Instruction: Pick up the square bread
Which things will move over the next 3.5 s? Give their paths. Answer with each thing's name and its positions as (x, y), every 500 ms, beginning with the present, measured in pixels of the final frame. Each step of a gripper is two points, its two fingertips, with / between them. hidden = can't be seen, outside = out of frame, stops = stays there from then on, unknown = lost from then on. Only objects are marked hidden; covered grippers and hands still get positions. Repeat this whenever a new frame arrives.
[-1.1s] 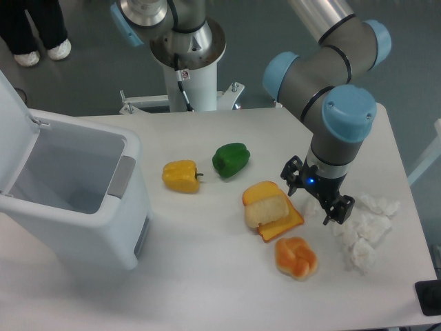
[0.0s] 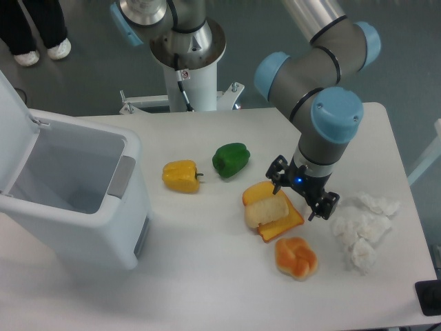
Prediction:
pale square bread: (266, 211) (266, 211) (266, 211) (266, 211) (263, 211) (259, 210) (260, 211) (276, 210)
gripper: (308, 217)/(276, 192) (294, 209)/(262, 186) (292, 211)/(260, 190) (292, 218)/(263, 194) (295, 214)/(267, 190) (279, 212)/(261, 195) (276, 206)/(269, 201) (293, 203)/(287, 198)

